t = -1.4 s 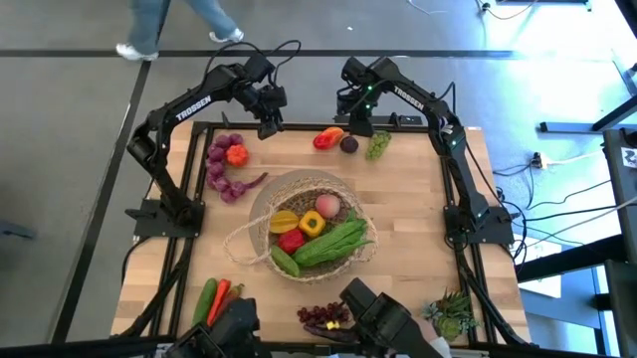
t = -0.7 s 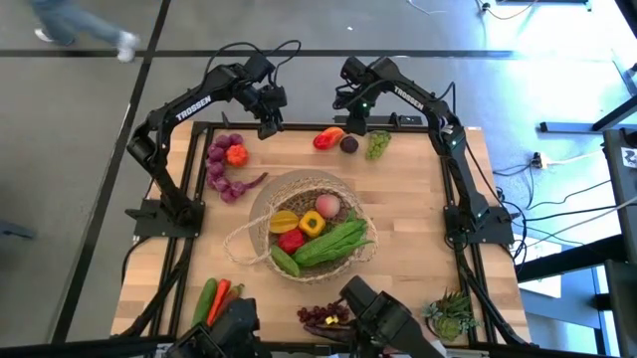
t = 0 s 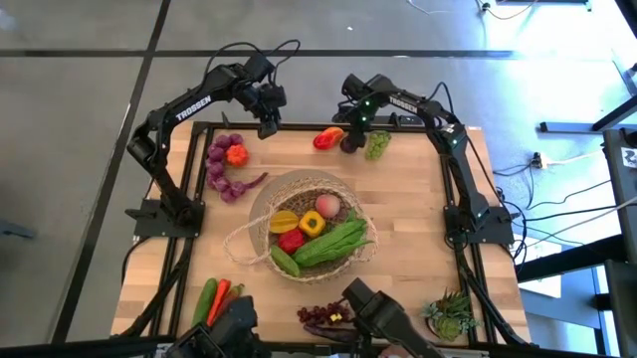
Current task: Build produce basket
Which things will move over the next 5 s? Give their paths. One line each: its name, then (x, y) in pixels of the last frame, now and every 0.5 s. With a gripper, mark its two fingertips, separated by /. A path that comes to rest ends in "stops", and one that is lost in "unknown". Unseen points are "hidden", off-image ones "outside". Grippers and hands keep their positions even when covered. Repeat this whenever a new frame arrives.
dark purple plum: (348, 144) (348, 144) (348, 144) (349, 141) (354, 127) (353, 119) (332, 140) (316, 172) (300, 204) (295, 215) hidden
robot's left gripper: (281, 119)/(282, 127) (277, 115)/(279, 124) (277, 115)/(279, 124) (277, 115)/(279, 124) (277, 115)/(279, 124) (277, 115)/(279, 124) (277, 114)/(279, 123) (274, 112)/(276, 123) (266, 119)/(267, 131) (268, 131)/(267, 143) (269, 133)/(268, 145)
robot's right gripper: (350, 148)/(353, 136) (346, 152)/(349, 139) (342, 152)/(345, 141) (345, 151)/(348, 141) (357, 129)/(363, 115) (349, 126)/(355, 111) (331, 150)/(332, 132) (315, 184)/(311, 166) (300, 220)/(298, 204) (293, 220)/(296, 203) (294, 216)/(298, 196)

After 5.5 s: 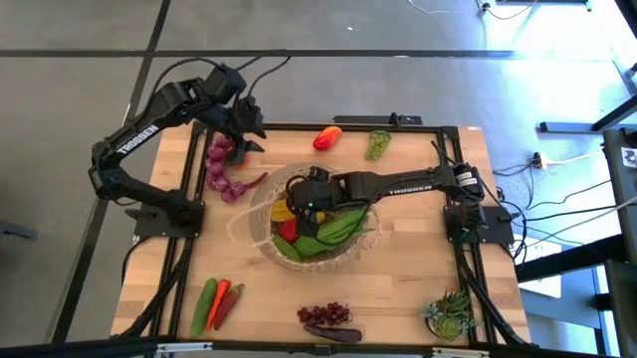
robot's left gripper: (267, 141)/(265, 152) (268, 176)/(260, 186) (268, 185)/(260, 196) (282, 190)/(274, 201) stops
robot's right gripper: (294, 213)/(299, 192) (293, 213)/(299, 192) (291, 210)/(298, 190) (291, 213)/(298, 193) (292, 214)/(298, 195) (292, 211)/(299, 190) (292, 211)/(299, 190) (291, 212)/(298, 191) (292, 210)/(301, 190) (289, 207)/(301, 184) (289, 203)/(301, 178)

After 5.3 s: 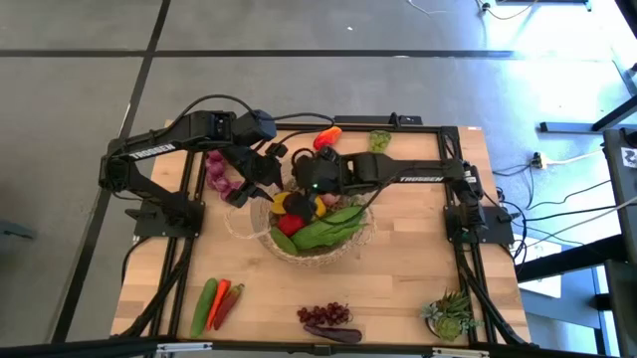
green grape bunch: (377, 145) (377, 145) (377, 145) (377, 145) (377, 145) (377, 145) (377, 145) (377, 144) (374, 141) (372, 122) (359, 110)
robot's left gripper: (283, 190)/(275, 201) (285, 186)/(277, 197) (292, 171)/(287, 183) (288, 135)/(290, 147) (286, 131)/(288, 142) (286, 130)/(288, 142) (285, 131)/(287, 143) (284, 132)/(286, 144) (279, 136)/(282, 147) stops
robot's right gripper: (292, 190)/(305, 165) (334, 150)/(351, 127) (367, 117)/(384, 100) (378, 124)/(397, 117) (372, 134)/(393, 134) (365, 144)/(384, 148) (366, 145)/(386, 146) (371, 144)/(381, 145) (369, 144)/(373, 144) (367, 133)/(371, 133) (359, 116)/(363, 114)

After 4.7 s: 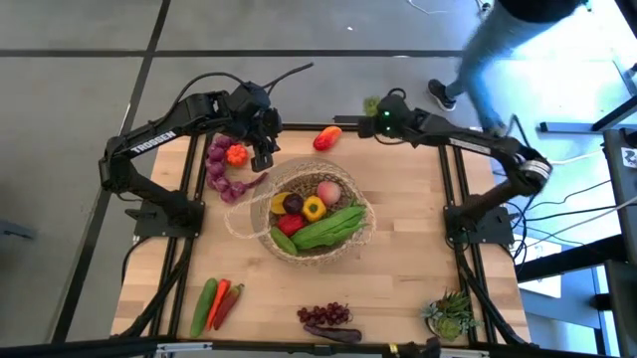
green grape bunch: (373, 109) (350, 110) (325, 149) (308, 175) (298, 192) (295, 197) (295, 197) (295, 197) (295, 197) (287, 214) hidden
robot's left gripper: (278, 137)/(280, 149) (277, 138)/(279, 149) (268, 143)/(269, 155) (259, 141)/(259, 154) (259, 142)/(259, 154) (259, 142)/(259, 154) (259, 142)/(259, 154) (259, 142)/(258, 155) (260, 147)/(259, 160) stops
robot's right gripper: (371, 120)/(375, 119) (344, 122)/(347, 119) (317, 166)/(318, 161) (296, 204)/(297, 199) (295, 210)/(296, 205) (296, 210)/(296, 206) (295, 196)/(295, 191) (314, 184)/(314, 180) (309, 204)/(309, 200) (304, 217)/(304, 213) (330, 203)/(331, 200)

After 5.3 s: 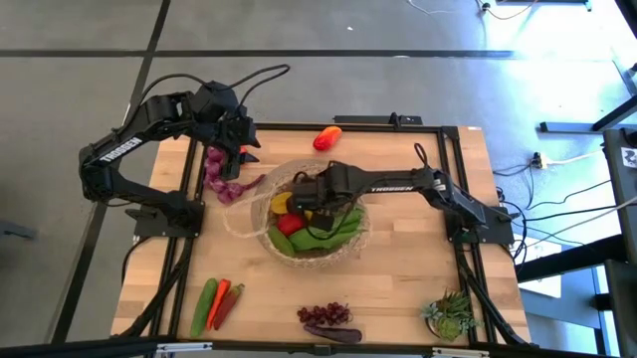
robot's left gripper: (260, 147)/(259, 160) (260, 147)/(259, 160) (260, 147)/(259, 160) (260, 147)/(259, 160) (260, 147)/(259, 160) (260, 147)/(259, 160) (252, 153)/(252, 165) (242, 159)/(243, 170) (223, 180)/(227, 188) (210, 222)/(218, 226) (219, 241)/(226, 247)
robot's right gripper: (325, 196)/(326, 193) (322, 191)/(325, 183) (320, 191)/(324, 179) (321, 196)/(325, 183) (319, 192)/(322, 182) (315, 187)/(319, 172) (321, 174)/(328, 159) (351, 157)/(361, 141) (377, 163)/(384, 146) (375, 189)/(377, 172) (385, 234)/(381, 220)

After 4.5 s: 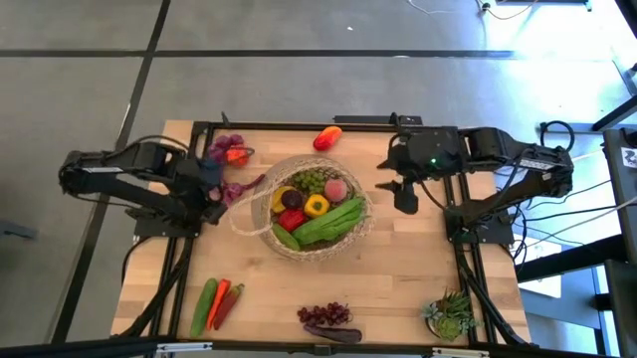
green cucumber: (203, 307) (203, 307) (203, 307) (203, 307) hidden hidden hidden hidden hidden (220, 272) (235, 264)
robot's left gripper: (210, 222)/(218, 226) (219, 241)/(226, 247) (206, 279)/(217, 283) (197, 292)/(208, 297) (201, 294)/(212, 299) (202, 293)/(212, 299) (209, 288)/(219, 294) (211, 288)/(219, 292) (214, 290)/(217, 291) (210, 273)/(213, 274) (232, 245)/(232, 245)
robot's right gripper: (375, 189)/(377, 172) (385, 234)/(381, 220) (386, 235)/(380, 221) (374, 234)/(368, 219) (377, 240)/(369, 226) (378, 241)/(370, 228) (378, 241)/(370, 228) (377, 241)/(371, 228) (377, 241)/(370, 228) (376, 241)/(370, 227) (372, 240)/(364, 226)

